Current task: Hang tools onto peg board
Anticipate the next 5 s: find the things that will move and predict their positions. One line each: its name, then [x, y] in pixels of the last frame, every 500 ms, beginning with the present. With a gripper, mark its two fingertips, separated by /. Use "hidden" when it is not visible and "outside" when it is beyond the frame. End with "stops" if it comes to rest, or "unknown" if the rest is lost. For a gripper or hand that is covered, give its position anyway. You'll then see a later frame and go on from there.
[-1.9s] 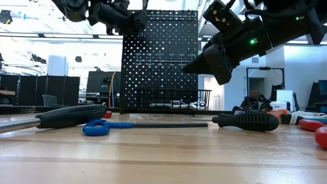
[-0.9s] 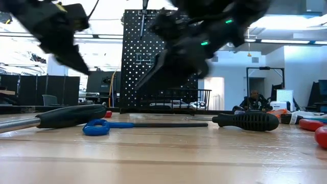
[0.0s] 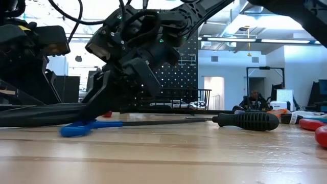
smooth black-handled screwdriver: [32, 117] [80, 109] [103, 105] [118, 103] [120, 105] [141, 64] hidden hidden hidden [152, 3] [152, 6]
blue T-handle hex key: [121, 125] [92, 127] stops
robot's left gripper: [62, 107]/[59, 105] [68, 84]/[66, 84] [84, 98]/[83, 102] [93, 115]/[91, 120] [85, 119]/[85, 119] [111, 87]/[111, 87] [157, 7]/[157, 7] [155, 3]/[155, 3] [153, 13]/[153, 13] [153, 16]/[153, 16] [151, 24]/[151, 24]
robot's right gripper: [90, 127]/[85, 124] [128, 103]/[126, 104] [150, 97]/[149, 97] [156, 98]/[155, 98] [163, 98]/[163, 96] [195, 80]/[197, 81] [191, 70]/[195, 73] [192, 72]/[195, 74] stops

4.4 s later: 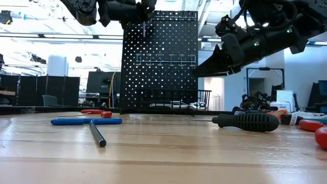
smooth black-handled screwdriver: [152, 3] [152, 5] [153, 8] [153, 11] stops
ribbed black-handled screwdriver: [238, 121] [238, 121] [238, 121] [238, 121] [238, 121] [238, 121] [235, 120] [229, 118] [219, 109] [195, 76] [171, 42]
robot's left gripper: [153, 16]/[153, 16] [152, 22]/[152, 22] [149, 32]/[152, 30] [152, 38]/[157, 37] [139, 43]/[141, 44] [144, 68]/[141, 69] [191, 110]/[187, 113] [195, 130]/[192, 131] [170, 130]/[170, 130] [149, 56]/[149, 56] [147, 23]/[147, 23]
robot's right gripper: [193, 73]/[195, 75] [193, 73]/[195, 75] [193, 73]/[195, 75] [193, 75]/[196, 76] [197, 81]/[197, 82] [250, 88]/[238, 92] [312, 72]/[296, 79] [318, 96]/[306, 98] [269, 79]/[258, 80] [193, 47]/[194, 54] [145, 15]/[147, 32]

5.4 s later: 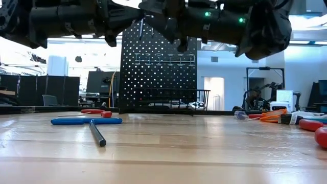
ribbed black-handled screwdriver: [152, 15] [155, 10] [155, 28] [149, 58] [143, 55] [138, 42] [136, 22] [136, 13] hidden [165, 3] [164, 5]
robot's left gripper: [144, 15]/[144, 15] [144, 17]/[144, 17] [144, 43]/[145, 40] [153, 39]/[155, 31] [154, 38]/[154, 35] [143, 22]/[143, 17] [142, 3]/outside [142, 6]/outside [107, 47]/[108, 42] [105, 67]/[108, 65] [106, 70]/[109, 69]
robot's right gripper: [142, 9]/[147, 21] outside [161, 39]/[163, 42] [142, 65]/[143, 66] [141, 62]/[143, 63] [143, 67]/[147, 69] [136, 39]/[139, 43] [138, 44]/[139, 44] [159, 20]/[159, 20] [151, 11]/[151, 11] [162, 17]/[162, 18]

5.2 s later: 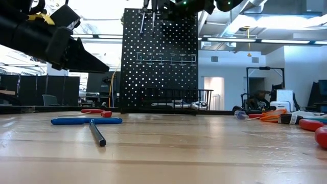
slim black-handled screwdriver: [145, 12] [145, 12] [145, 12] [145, 12] [145, 12] [145, 12] [144, 12] [143, 10] [140, 9] stops
robot's left gripper: [105, 71]/[108, 70] [103, 71]/[106, 69] [103, 71]/[106, 69] [103, 72]/[105, 71] [102, 72]/[104, 70] [103, 70]/[105, 69] [103, 70]/[105, 69] [102, 69]/[103, 68] [99, 69]/[100, 68] [102, 63]/[103, 62] [101, 67]/[101, 68]
robot's right gripper: [163, 18]/[163, 18] [162, 20]/[162, 20] [163, 29]/[164, 30] [162, 38]/[167, 39] [152, 13]/[155, 13] outside outside outside outside [156, 19]/[161, 17] [161, 19]/[161, 19]

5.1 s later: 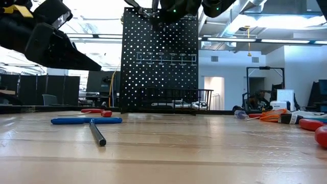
slim black-handled screwdriver: [139, 9] [140, 9] [142, 9] [143, 10] [143, 10] [144, 9] [146, 6] [145, 10] [145, 11] stops
robot's left gripper: [100, 68]/[101, 68] [100, 67]/[101, 68] [100, 68]/[101, 68] [100, 68]/[101, 68] [100, 68]/[101, 68] [100, 68]/[101, 68] [100, 68]/[101, 69] [100, 68]/[101, 69] [100, 68]/[101, 69] [98, 68]/[98, 68] [96, 68]/[93, 69]
robot's right gripper: [163, 20]/[163, 20] [159, 30]/[160, 30] [152, 33]/[152, 33] [144, 38]/[144, 38] [154, 19]/[154, 19] [150, 31]/[150, 31] [154, 32]/[154, 32] [141, 22]/[141, 22] [147, 36]/[147, 36] [152, 28]/[152, 28] [165, 66]/[165, 66]

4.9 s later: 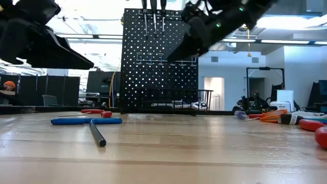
blue T-handle hex key: [92, 127] [93, 127] [98, 121] [110, 106] [122, 92] [131, 74] [132, 64] [131, 65] [127, 70] [122, 77] [118, 87]
robot's left gripper: [94, 64]/[92, 66] [82, 105]/[70, 108] [87, 127]/[83, 130] [115, 111]/[115, 112] [119, 108]/[119, 108] [123, 74]/[122, 75] [120, 67]/[120, 68] [119, 68]/[119, 69] [113, 72]/[113, 73] [112, 75]/[112, 77] [113, 75]/[113, 76]
robot's right gripper: [169, 60]/[169, 60] [146, 83]/[146, 83] [150, 88]/[150, 88] [157, 86]/[157, 86] [156, 83]/[156, 84] [155, 81]/[158, 88] [147, 59]/[150, 70] [133, 74]/[135, 82] [135, 66]/[137, 77] [138, 75]/[142, 89] [137, 74]/[138, 80]

